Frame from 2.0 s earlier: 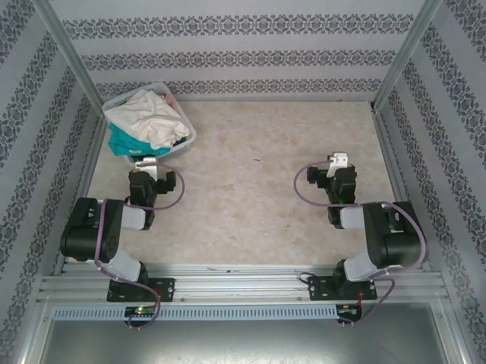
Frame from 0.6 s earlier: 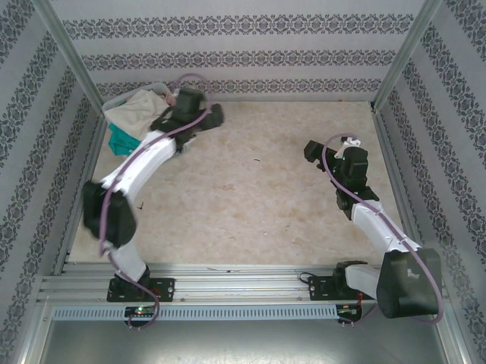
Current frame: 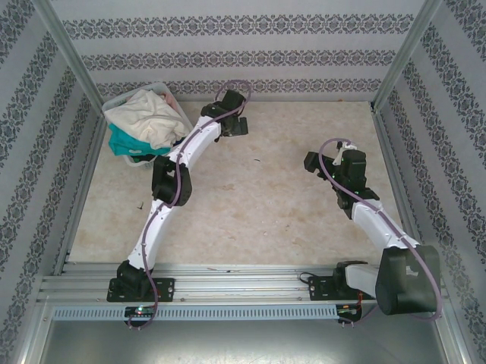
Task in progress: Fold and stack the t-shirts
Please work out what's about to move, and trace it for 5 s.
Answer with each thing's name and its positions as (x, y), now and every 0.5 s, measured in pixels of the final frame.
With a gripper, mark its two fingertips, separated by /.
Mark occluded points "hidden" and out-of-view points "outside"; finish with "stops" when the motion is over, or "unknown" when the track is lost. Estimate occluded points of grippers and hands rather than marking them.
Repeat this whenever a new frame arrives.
white printed t-shirt: (147, 118) (146, 118) (126, 120) (118, 120) (110, 120) (109, 121) (117, 126) (118, 127) (118, 127) (116, 127) (114, 127)
white laundry basket: (149, 124) (147, 124) (128, 126) (121, 125) (114, 125) (113, 127) (120, 131) (121, 132) (121, 132) (119, 132) (116, 132)
robot's left gripper: (214, 133)/(238, 130) (199, 152)/(222, 150) (169, 164)/(192, 159) (153, 168)/(176, 161) (147, 165)/(170, 157) (149, 166)/(173, 158) (161, 168)/(185, 161) (176, 166)/(198, 156) (176, 156)/(196, 147) (165, 156)/(183, 149) (160, 154)/(184, 145)

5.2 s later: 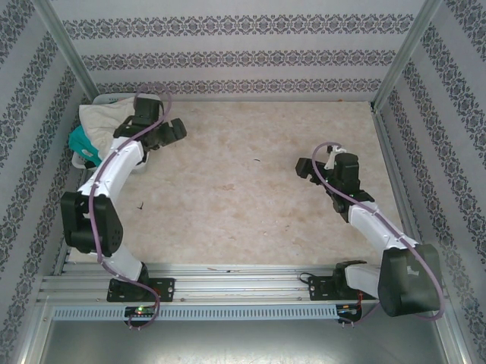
white printed t-shirt: (114, 127) (131, 118) (148, 110) (226, 146) (267, 185) (268, 179) (265, 166) (254, 173) (254, 183) stops
robot's left gripper: (153, 142)/(178, 132) (117, 143)/(132, 133) (124, 111)/(124, 111) (232, 85)/(236, 86) (187, 158)/(207, 150) (247, 164)/(255, 163) (235, 122)/(235, 122) (174, 177)/(190, 171) (243, 176)/(259, 181) (235, 138)/(240, 139) (201, 173)/(217, 173)
robot's right gripper: (301, 162)/(322, 167) (275, 168)/(297, 165) (277, 166)/(298, 164) (283, 150)/(304, 147) (279, 178)/(298, 180) (291, 171)/(291, 171) (300, 116)/(301, 116) (267, 140)/(285, 138) (289, 186)/(306, 189) (278, 174)/(294, 175) (265, 176)/(277, 175)

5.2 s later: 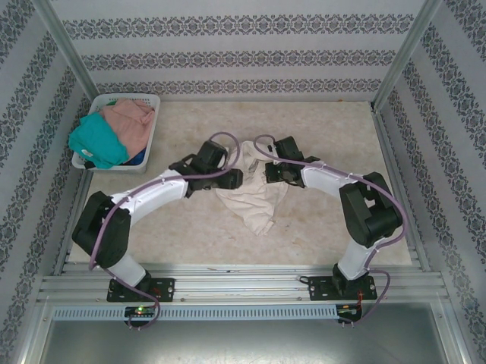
white printed t-shirt: (253, 184) (245, 185) (238, 186) (238, 185) (239, 160) (244, 139) (252, 161) (250, 161) (251, 161) (255, 163) (245, 163)
robot's left gripper: (220, 177)/(237, 179) (232, 189)/(232, 189) (194, 158)/(207, 156) (209, 186)/(220, 186) (197, 147)/(197, 147) (171, 112)/(171, 112) (188, 135)/(207, 132) (174, 188)/(197, 183) (185, 174)/(202, 168) (184, 159)/(185, 159) (155, 112)/(156, 112)
robot's right gripper: (269, 173)/(270, 173) (271, 184)/(272, 184) (272, 186)/(286, 185) (243, 161)/(256, 157) (283, 137)/(284, 137) (325, 123)/(326, 123) (312, 142)/(330, 147) (313, 202)/(334, 211) (311, 203)/(324, 209) (327, 187)/(328, 187) (356, 136)/(357, 137)

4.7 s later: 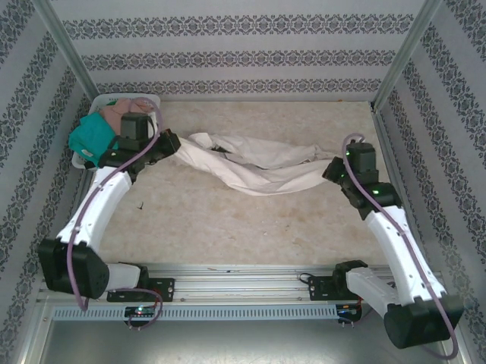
white printed t-shirt: (256, 163) (238, 163) (251, 108) (250, 107) (247, 159) (247, 166) stops
robot's left gripper: (177, 142)/(177, 141) (155, 75)/(155, 75) (160, 53)/(161, 53) (159, 114)/(159, 114) (169, 188)/(176, 183) (193, 154)/(201, 151) (200, 147)/(208, 144) (200, 139)/(211, 136) (182, 155)/(199, 151) (190, 157)/(205, 153) (191, 157)/(205, 153)
robot's right gripper: (335, 166)/(336, 166) (358, 104)/(359, 105) (358, 63)/(358, 63) (347, 128)/(348, 128) (334, 187)/(346, 193) (285, 162)/(299, 164) (305, 170)/(316, 174) (258, 180)/(271, 177) (200, 235)/(204, 229) (198, 228)/(203, 220) (208, 232)/(208, 232)

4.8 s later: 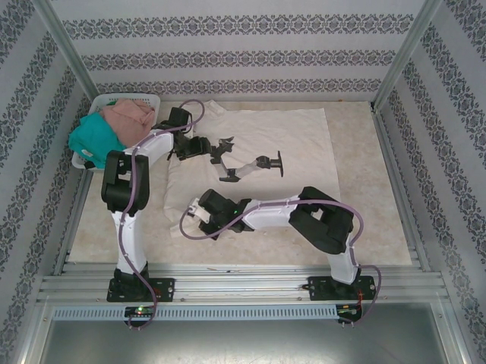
robot's left gripper: (192, 155)/(206, 151) (190, 156)/(204, 153) (167, 166)/(192, 160) (193, 175)/(203, 173) (230, 168)/(239, 166) (227, 174)/(245, 172) (192, 146)/(208, 140) (194, 137)/(209, 131) (187, 136)/(203, 130) (176, 145)/(197, 138) (175, 188)/(182, 184)
robot's right gripper: (202, 226)/(203, 225) (208, 247)/(210, 241) (274, 185)/(292, 183) (295, 191)/(312, 195) (294, 187)/(310, 190) (295, 186)/(312, 189) (212, 196)/(227, 188) (187, 212)/(197, 203) (189, 237)/(197, 228) (221, 205)/(233, 196) (290, 191)/(307, 192)

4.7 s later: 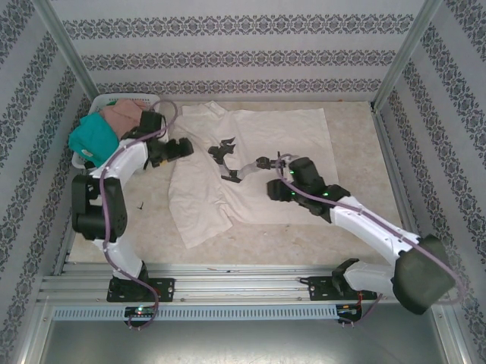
robot's left gripper: (167, 160)/(188, 152) (185, 187)/(185, 187) (192, 190)/(209, 186) (190, 178)/(190, 178) (159, 170)/(176, 172) (145, 199)/(169, 197) (170, 224)/(182, 222) (176, 218)/(180, 218) (179, 200)/(179, 200) (169, 212)/(169, 212) (196, 211)/(196, 211)
robot's right gripper: (269, 187)/(285, 185) (293, 192)/(310, 194) (296, 195)/(312, 197) (292, 196)/(308, 197) (290, 193)/(307, 194) (307, 197)/(326, 201) (328, 211)/(346, 223) (325, 214)/(335, 222) (332, 209)/(332, 209) (334, 205)/(335, 205) (344, 199)/(345, 199)

